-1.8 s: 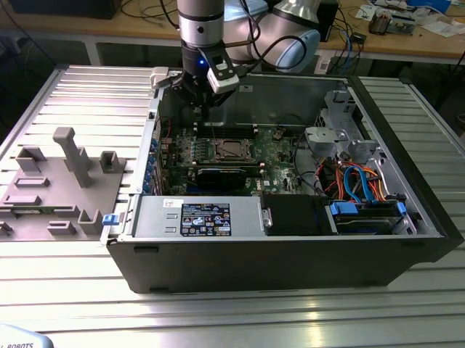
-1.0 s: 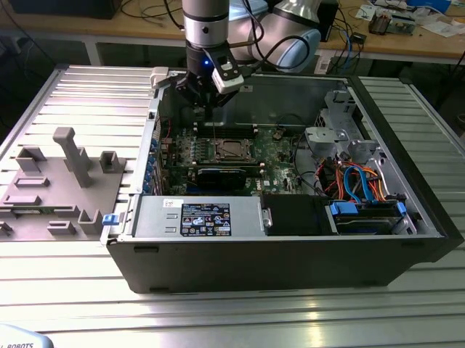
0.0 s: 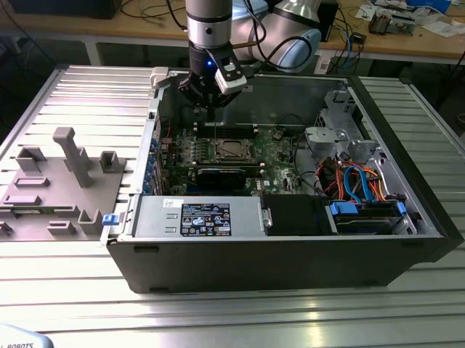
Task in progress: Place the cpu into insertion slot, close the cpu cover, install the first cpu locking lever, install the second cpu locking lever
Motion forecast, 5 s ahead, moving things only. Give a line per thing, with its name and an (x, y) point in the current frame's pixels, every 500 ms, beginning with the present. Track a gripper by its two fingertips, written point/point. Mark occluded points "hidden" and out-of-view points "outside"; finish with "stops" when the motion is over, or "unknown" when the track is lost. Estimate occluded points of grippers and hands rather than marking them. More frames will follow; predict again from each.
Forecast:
first metal cpu locking lever: (215, 130) (216, 130) (221, 131) (228, 132) stops

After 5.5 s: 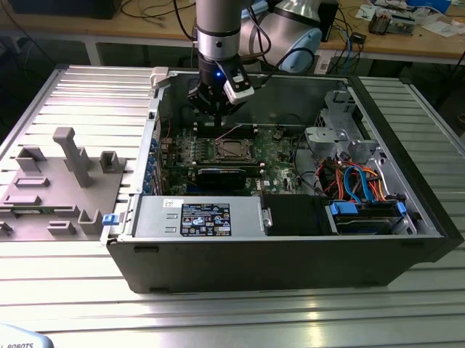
gripper: (218, 127)/(218, 127) (219, 127)/(218, 127) (219, 128)/(219, 128) (220, 128)/(219, 128) (220, 128)/(220, 128) (221, 130)/(221, 130) (223, 131)/(222, 131) (223, 132)/(223, 132) (225, 133)/(224, 133) (228, 134)/(227, 134) (230, 135)/(230, 135)

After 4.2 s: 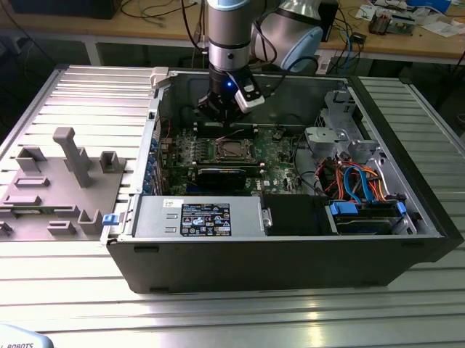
gripper: (226, 133)/(225, 133) (229, 134)/(228, 134) (231, 135)/(230, 135) (232, 136)/(232, 136) (234, 137)/(234, 137) (235, 137)/(235, 137) (236, 138)/(235, 138) (236, 136)/(236, 136) (236, 136)/(236, 136) (237, 140)/(236, 140) (237, 144)/(237, 144)

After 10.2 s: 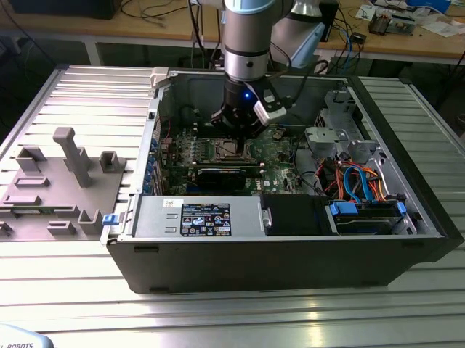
gripper: (239, 150)/(239, 150) (241, 153)/(241, 153) (242, 155)/(242, 155) (241, 156)/(240, 156) (237, 157)/(237, 157) (233, 156)/(233, 156) (230, 157)/(229, 157) (226, 159)/(226, 159) (222, 159)/(222, 159) (218, 161)/(218, 161) (216, 161)/(216, 161)

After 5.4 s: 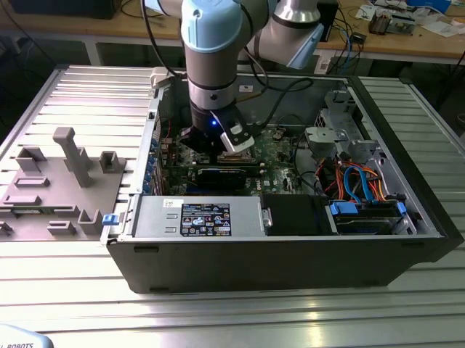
gripper: (214, 161)/(214, 161) (214, 160)/(214, 160) (214, 159)/(214, 159) (214, 159)/(214, 159) (214, 159)/(214, 159) (214, 158)/(214, 158) (220, 157)/(220, 157) (226, 156)/(226, 156) (233, 155)/(232, 155) (234, 155)/(234, 155) (235, 147)/(235, 147)

